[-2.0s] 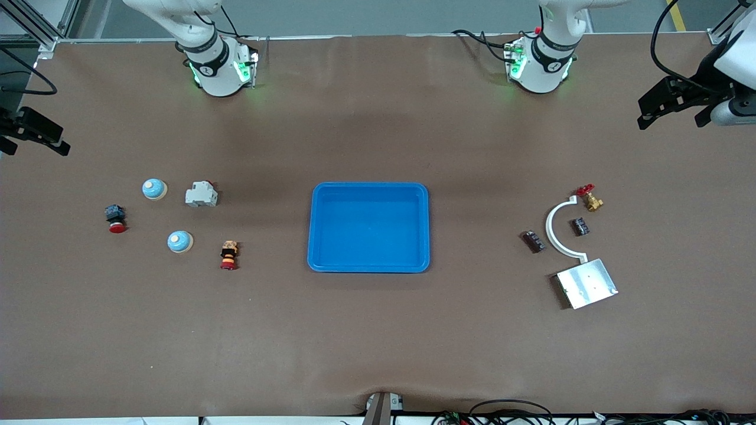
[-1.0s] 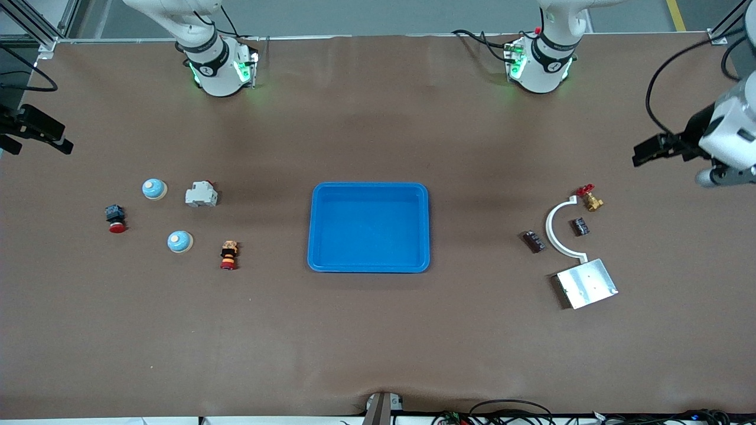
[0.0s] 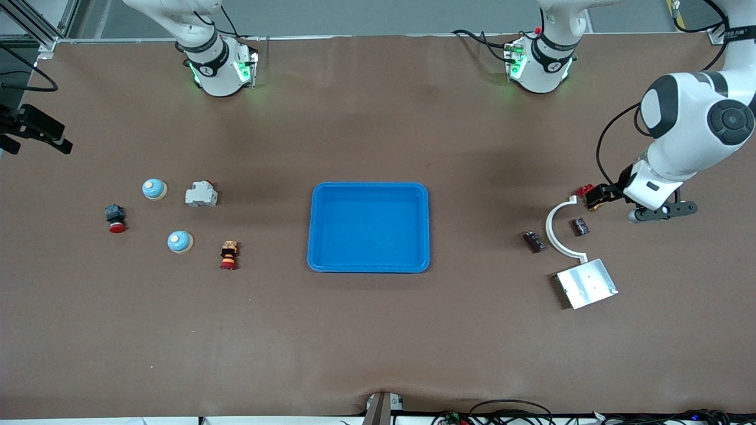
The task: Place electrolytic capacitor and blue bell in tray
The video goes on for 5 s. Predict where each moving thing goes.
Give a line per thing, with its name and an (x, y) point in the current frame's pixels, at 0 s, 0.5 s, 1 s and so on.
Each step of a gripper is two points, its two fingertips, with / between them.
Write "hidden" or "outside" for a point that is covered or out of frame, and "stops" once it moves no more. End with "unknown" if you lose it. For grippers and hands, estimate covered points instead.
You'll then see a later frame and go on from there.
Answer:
blue bell: (180, 242) (180, 242) (180, 242) (180, 242) (180, 242) (180, 242) (180, 242) (186, 238) (221, 226) (281, 210) (315, 203)
black electrolytic capacitor: (580, 227) (580, 227) (580, 227) (580, 227) (580, 227) (582, 227) (587, 230) (581, 233) (553, 233) (504, 226) (457, 220)
robot's left gripper: (590, 204)/(624, 199) (588, 212)/(620, 205) (583, 217)/(613, 210) (573, 219)/(602, 213) (573, 223)/(595, 217) (576, 223)/(586, 220) (581, 229)/(591, 226) (576, 229)/(587, 227) (548, 232)/(559, 229) (496, 226)/(507, 221) (449, 217)/(459, 211)
robot's right gripper: (21, 150)/(69, 150) (28, 160)/(74, 160) (82, 200)/(119, 203) (121, 221)/(154, 223) (145, 240)/(175, 242) (158, 244)/(187, 246) (163, 244)/(191, 246) (172, 241)/(191, 243) (206, 225)/(226, 232) (272, 206)/(290, 216) (308, 195)/(324, 207)

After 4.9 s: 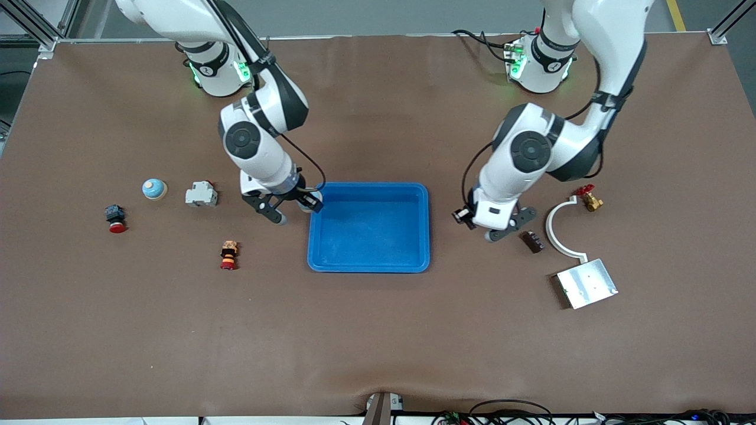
blue bell: (311, 202) (326, 207) (340, 211) stops
black electrolytic capacitor: (465, 220) (433, 220) (404, 219) stops
robot's left gripper: (461, 220)/(471, 214) (418, 217)/(426, 209) (401, 218)/(407, 209) (400, 219)/(408, 205) (411, 238)/(426, 212) (466, 259)/(482, 230) (515, 257)/(536, 232) (520, 246)/(540, 224) (520, 245)/(535, 229) (523, 244)/(530, 236) (502, 255)/(509, 247)
robot's right gripper: (299, 197)/(316, 208) (324, 199)/(340, 212) (332, 205)/(346, 219) (334, 205)/(349, 218) (327, 204)/(348, 224) (299, 199)/(326, 218) (232, 206)/(265, 221) (165, 209)/(201, 218) (134, 204)/(168, 208) (117, 193)/(151, 196) (112, 189)/(145, 192)

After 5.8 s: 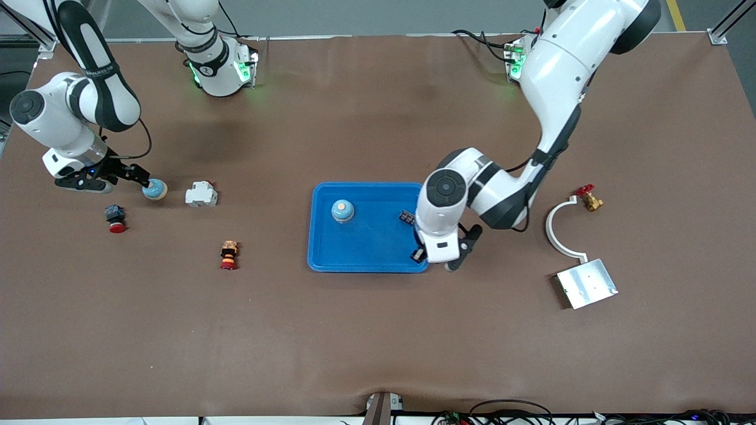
blue bell: (155, 189) (155, 189) (155, 189) (155, 189) (155, 189) (154, 189) (153, 191) (172, 196) (217, 207) (261, 217) (295, 233)
black electrolytic capacitor: (422, 254) (400, 252) stops
robot's left gripper: (424, 254)/(430, 246) (391, 252)/(396, 244) (388, 255)/(398, 240) (388, 267)/(404, 241) (420, 272)/(444, 247) (470, 264)/(503, 243) (520, 254)/(558, 235) (557, 244)/(598, 228) (605, 233)/(649, 217) (631, 218)/(679, 205) (634, 185)/(685, 178)
robot's right gripper: (116, 182)/(145, 184) (127, 182)/(155, 186) (138, 186)/(165, 189) (143, 192)/(170, 195) (144, 193)/(171, 196) (138, 191)/(165, 193) (142, 193)/(161, 195) (155, 203)/(174, 205) (200, 205)/(219, 211) (254, 212)/(271, 222) (287, 232)/(303, 246)

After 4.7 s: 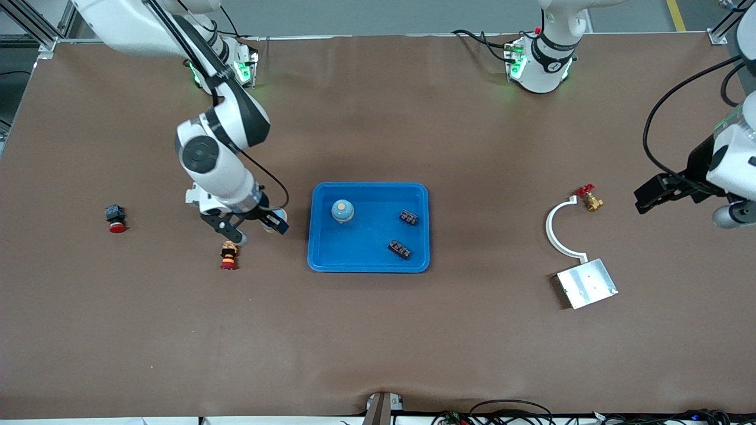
blue bell: (275, 221) (305, 238) (328, 239) (337, 239) (338, 242) (339, 243) (340, 242) stops
robot's left gripper: (641, 209)/(691, 198) (636, 172)/(687, 166) (640, 155)/(691, 149) (636, 156)/(687, 150) (634, 156)/(685, 151) stops
robot's right gripper: (264, 218)/(281, 230) (297, 237)/(312, 252) (317, 236)/(331, 252) (329, 237)/(343, 253) (327, 240)/(340, 256) (329, 240)/(342, 255) (332, 239)/(345, 254) stops

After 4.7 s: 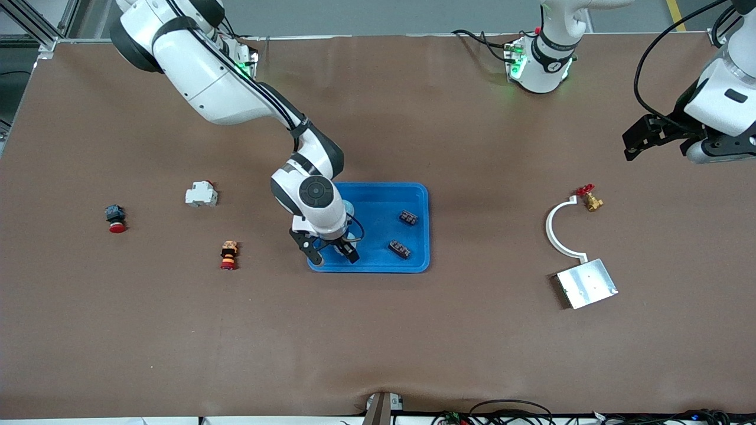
robot's right gripper: (332, 235)/(350, 257) (331, 237)/(349, 258) (328, 238)/(348, 258) (319, 235)/(341, 256) (285, 231)/(312, 250) (214, 226)/(249, 240) (169, 214)/(207, 225) (136, 205)/(176, 212) (106, 198)/(147, 201) (77, 188)/(118, 190) (70, 183)/(112, 184)

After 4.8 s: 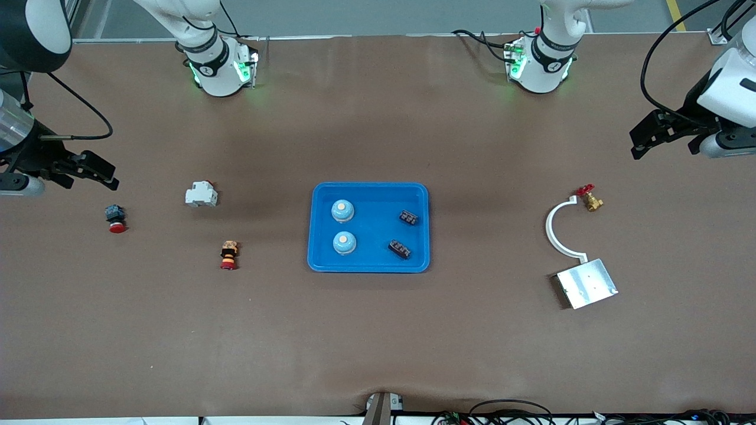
robot's right gripper: (73, 185)/(115, 186) (68, 174)/(111, 175) (59, 171)/(104, 171) (69, 172)/(115, 172) (65, 174)/(111, 175) (66, 176)/(113, 177) (65, 180)/(112, 181) (58, 185)/(104, 187) (58, 186)/(104, 188) (65, 180)/(108, 185) (67, 180)/(110, 185)

